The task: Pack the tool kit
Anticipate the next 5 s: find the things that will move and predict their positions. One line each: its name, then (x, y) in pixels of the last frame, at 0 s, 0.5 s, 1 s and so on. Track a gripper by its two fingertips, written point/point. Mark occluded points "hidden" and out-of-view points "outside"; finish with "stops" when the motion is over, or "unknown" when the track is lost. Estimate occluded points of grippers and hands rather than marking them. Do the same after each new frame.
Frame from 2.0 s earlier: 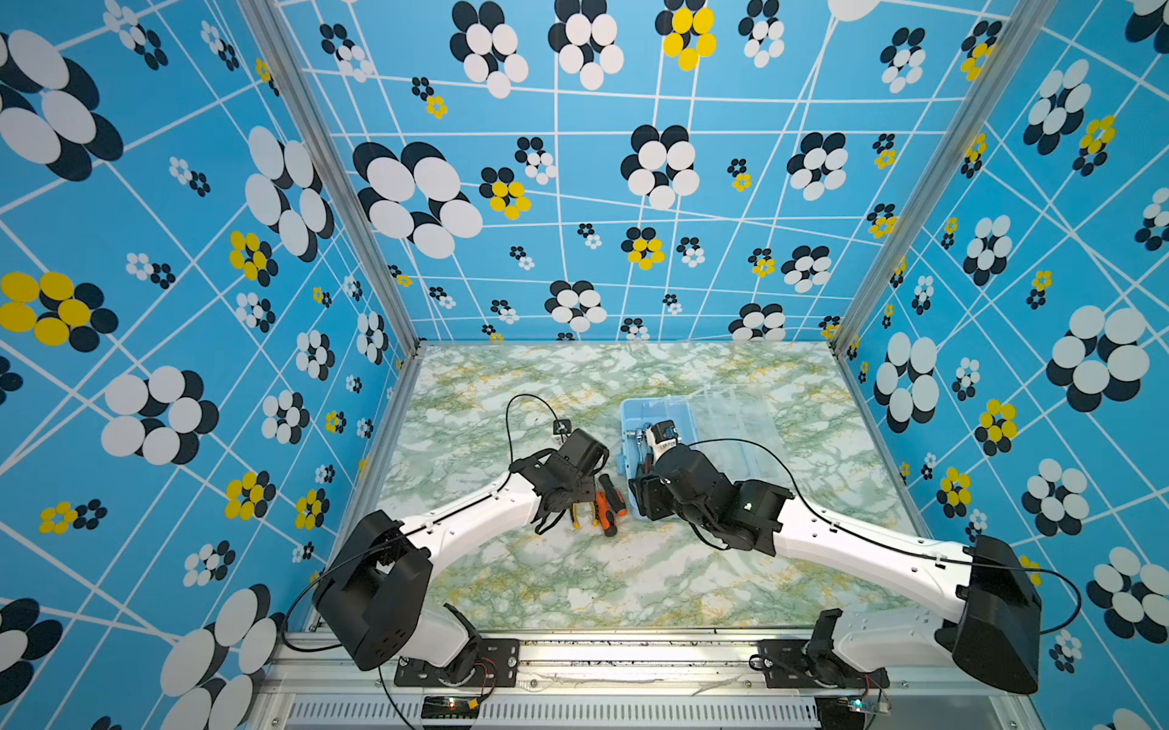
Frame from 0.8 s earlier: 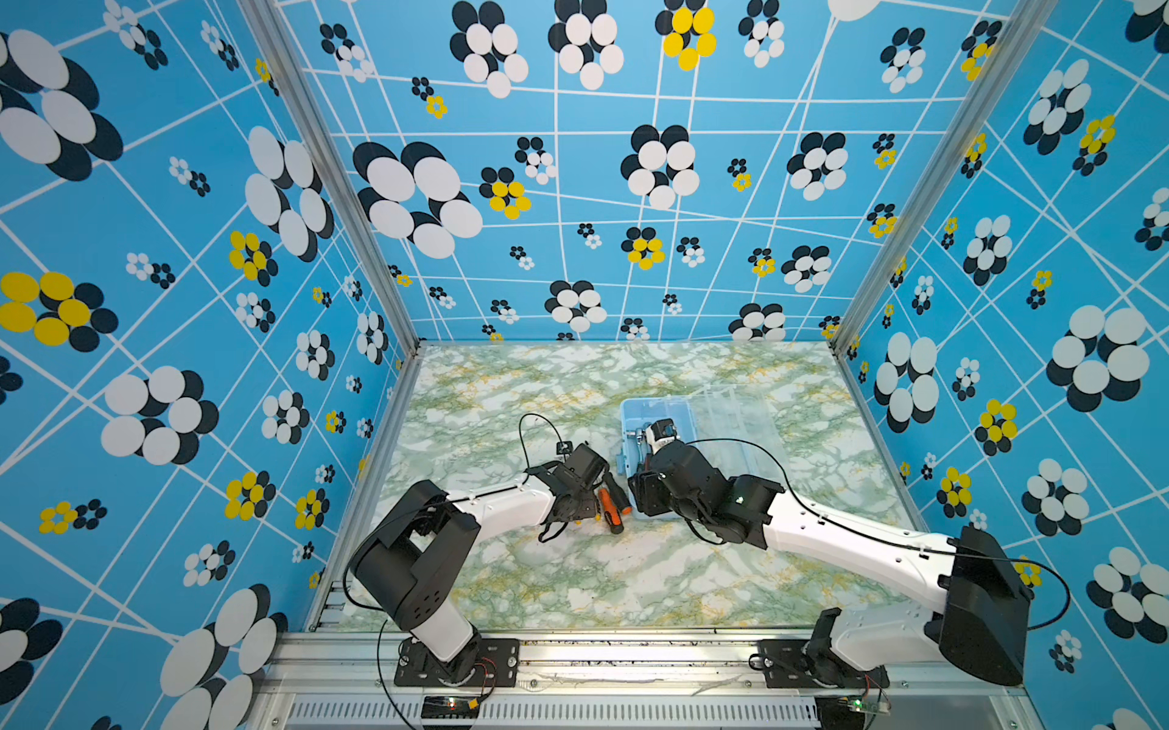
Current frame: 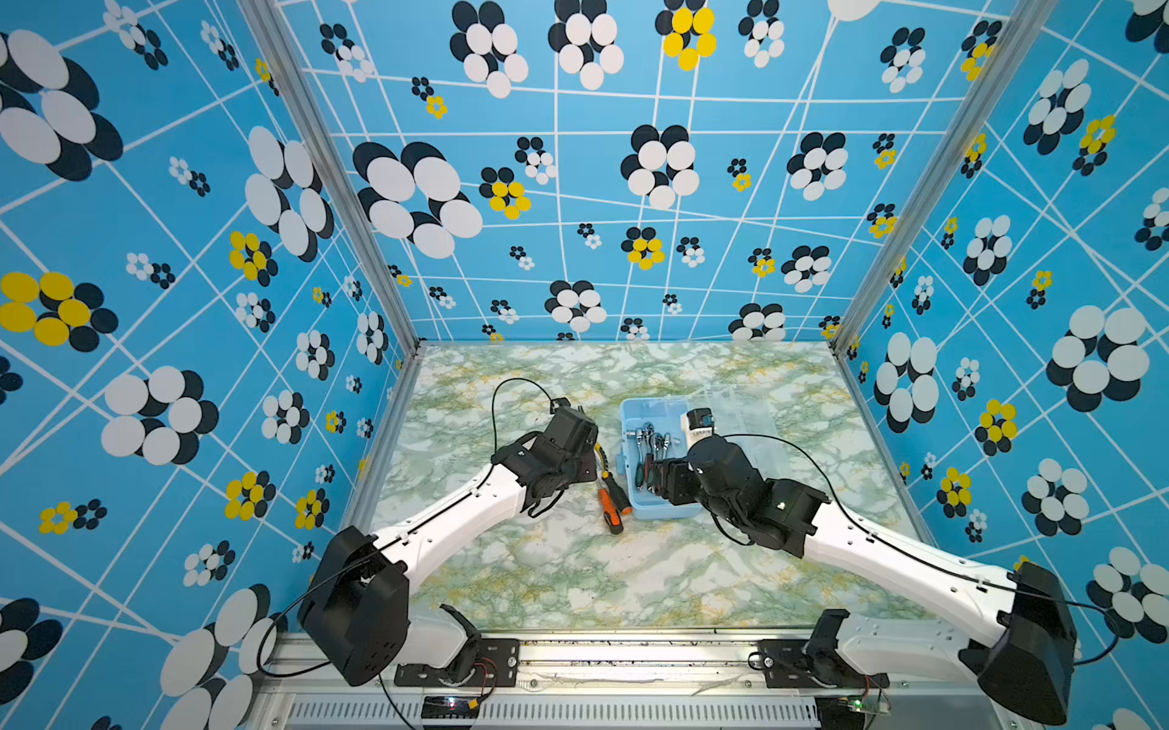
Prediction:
yellow-handled pliers: (586, 449) (637, 433) (678, 437) (700, 440) stops
robot's left gripper: (579, 461)/(584, 460) (645, 432)/(650, 431) (685, 438)/(689, 438) (686, 449)/(690, 449) (683, 446)/(699, 447) (600, 448)/(616, 445) (534, 471)/(552, 462) (524, 491)/(539, 481) stops
robot's right gripper: (655, 464)/(683, 460) (706, 447)/(736, 449) (722, 456)/(752, 459) (720, 460)/(752, 462) (714, 463)/(746, 465) (676, 455)/(705, 452) (586, 479)/(615, 467) (574, 494)/(600, 480) (587, 505)/(611, 492) (595, 507)/(605, 502) (592, 506)/(600, 502)

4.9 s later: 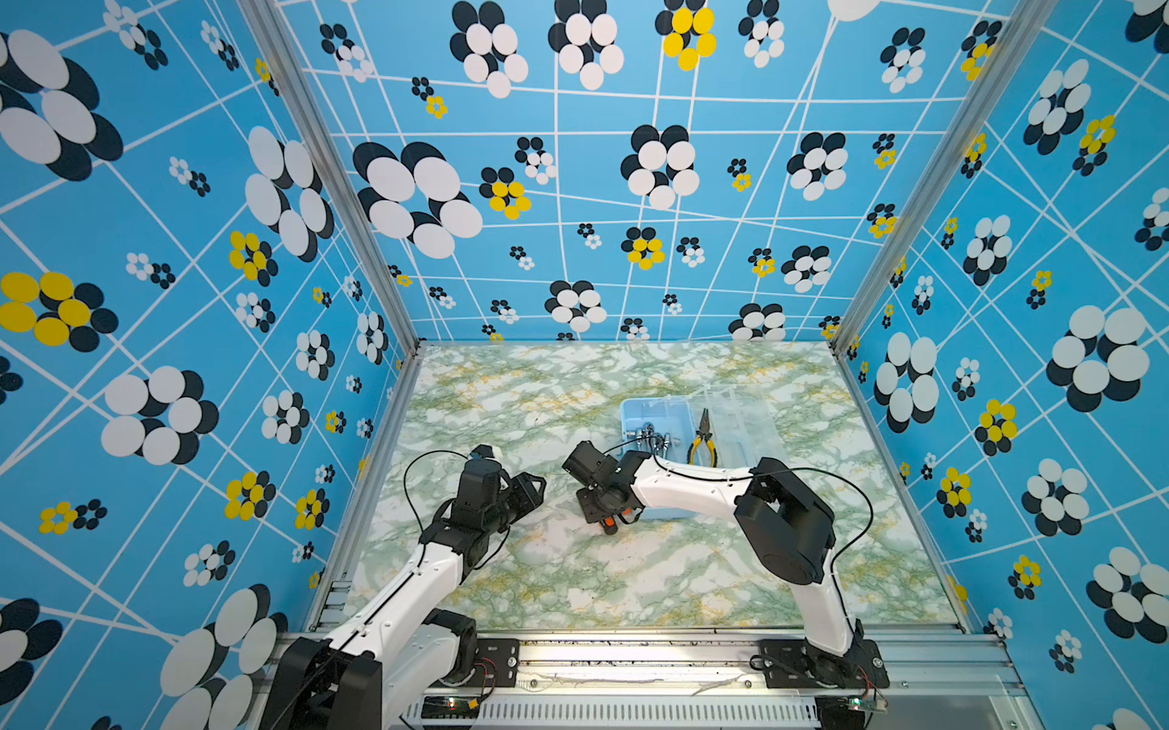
orange-handled screwdriver: (601, 502) (640, 469) (724, 440) (741, 446) (738, 447) (738, 447) hidden (738, 447) stops
robot's left gripper: (528, 492)/(544, 482) (554, 460)/(571, 452) (604, 447)/(621, 443) (613, 445)/(630, 441) (613, 446)/(630, 442) (595, 457)/(612, 453) (558, 465)/(574, 459) (552, 473)/(567, 466) stops
robot's right gripper: (593, 506)/(601, 502) (624, 440)/(633, 438) (726, 439)/(736, 438) (735, 445)/(745, 445) (727, 448)/(745, 447) (699, 423)/(719, 420) (618, 457)/(637, 447) (589, 473)/(606, 462) (596, 487)/(613, 475) (596, 481)/(611, 472) (596, 485)/(604, 480)

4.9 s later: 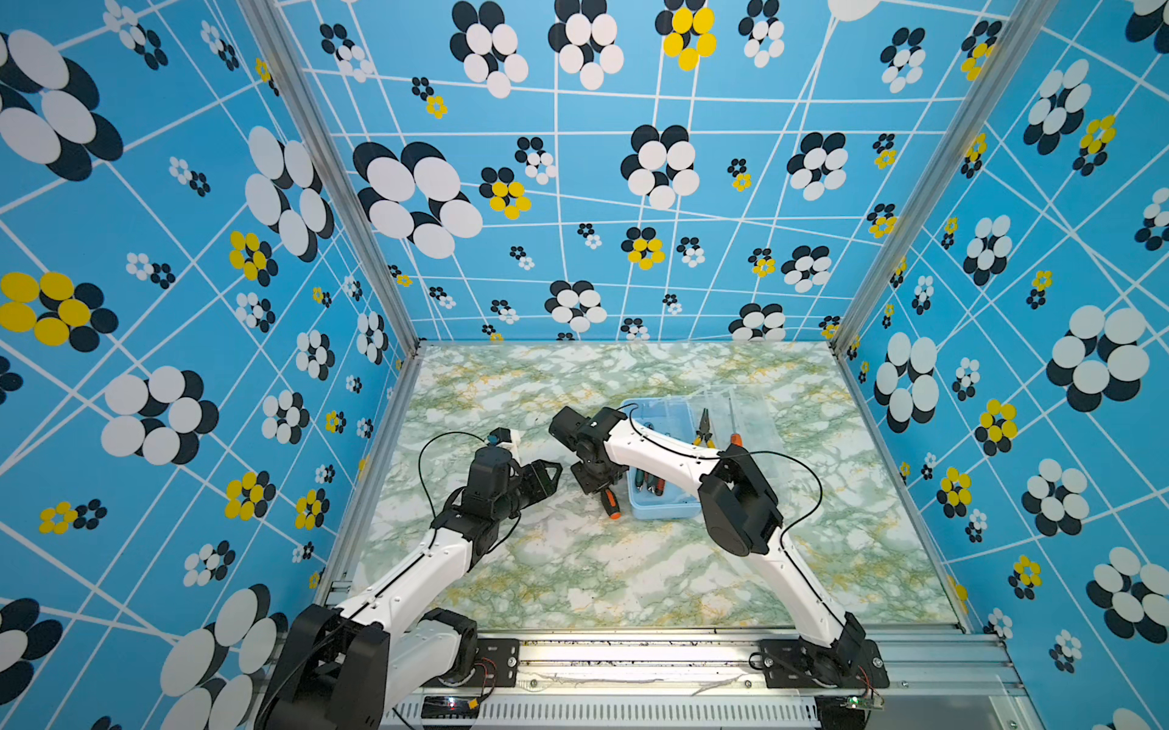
black-handled screwdriver with orange cap: (603, 487) (607, 484) (700, 449) (756, 443) stops
robot's left gripper: (545, 475)/(560, 467) (544, 471)/(560, 464) (572, 456)/(588, 450) (600, 447)/(616, 443) (608, 436)/(624, 431) (612, 417)/(629, 413) (614, 418)/(631, 415) (620, 417)/(631, 415) stops
robot's right gripper: (596, 484)/(605, 479) (596, 486)/(605, 482) (693, 417)/(705, 415) (762, 430)/(774, 429) (754, 431)/(765, 429) (748, 430)/(769, 429) (784, 444)/(808, 453) (804, 484)/(817, 496) (782, 490)/(790, 499) stops

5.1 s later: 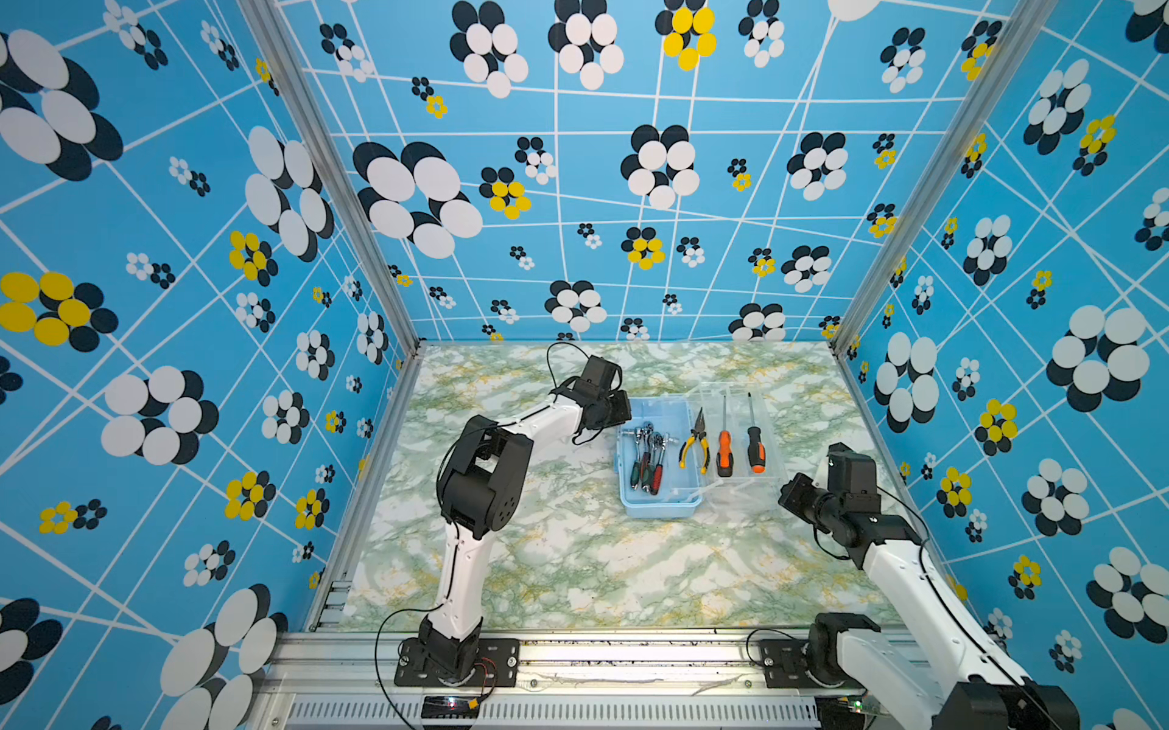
yellow-handled pliers: (696, 442) (681, 442) (656, 445) hidden hidden hidden hidden hidden hidden hidden hidden
orange-handled screwdriver: (723, 445) (701, 445) (669, 442) (654, 455) stops
black-handled screwdriver with orange cap: (754, 443) (731, 442) (698, 438) hidden hidden hidden hidden hidden hidden hidden hidden
blue toolbox with clear lid: (692, 453) (683, 453) (669, 451) (663, 453) stops
robot's left gripper: (623, 414)/(626, 413) (623, 413)/(626, 413) (615, 415)/(618, 414) (620, 418)/(623, 417) (618, 420)/(621, 419) (603, 422)/(617, 416) (579, 396)/(600, 389) (571, 424)/(610, 420) (567, 468)/(608, 480) (584, 469)/(623, 488) (587, 469)/(626, 487)
robot's right gripper: (783, 488)/(786, 490) (774, 475)/(778, 475) (728, 446)/(733, 446) (661, 457)/(662, 457) (659, 462)/(668, 460) (660, 461)/(670, 459) (660, 455)/(672, 453) stops

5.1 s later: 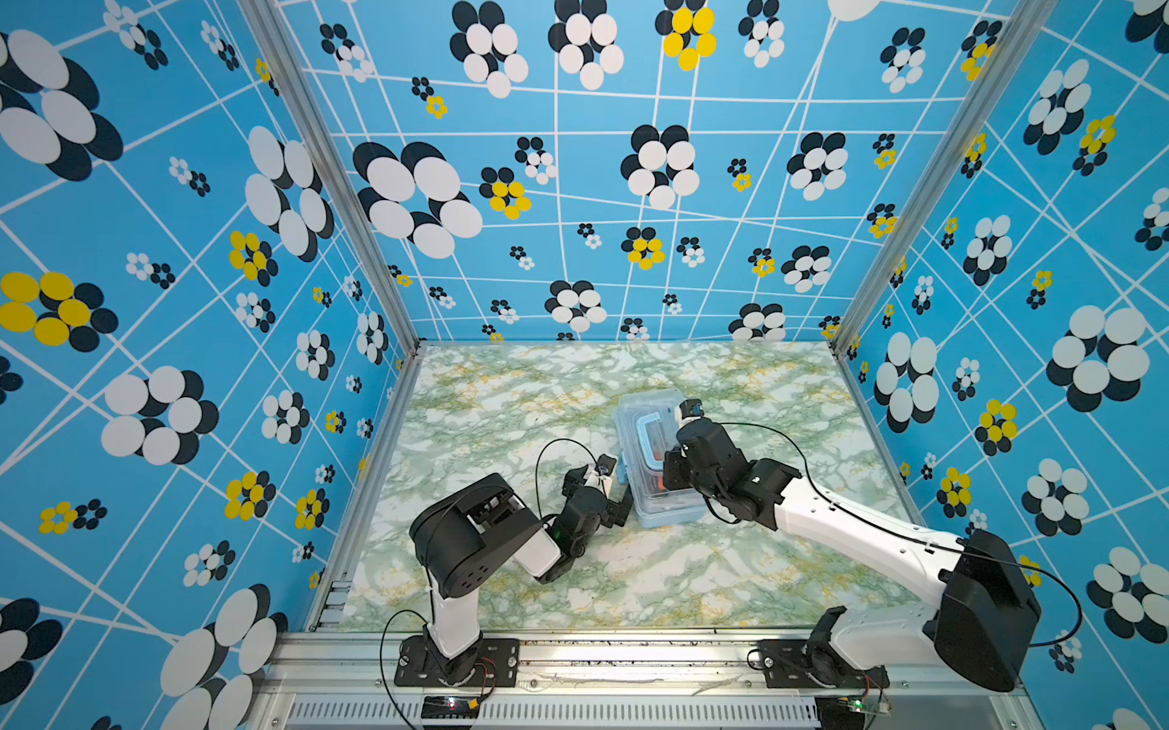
robot's left gripper: (590, 468)/(629, 486) (598, 454)/(637, 471) (587, 446)/(627, 461) (586, 437)/(626, 448) (590, 435)/(628, 439) (584, 438)/(618, 437) (597, 444)/(626, 440) (616, 451)/(626, 449) (613, 452)/(624, 450) (609, 456)/(620, 454) (606, 462)/(615, 459)
robot's right gripper: (668, 455)/(670, 455) (669, 455)/(670, 455) (679, 449)/(680, 449) (724, 441)/(725, 441) (717, 439)/(718, 439) (701, 456)/(702, 457) stops

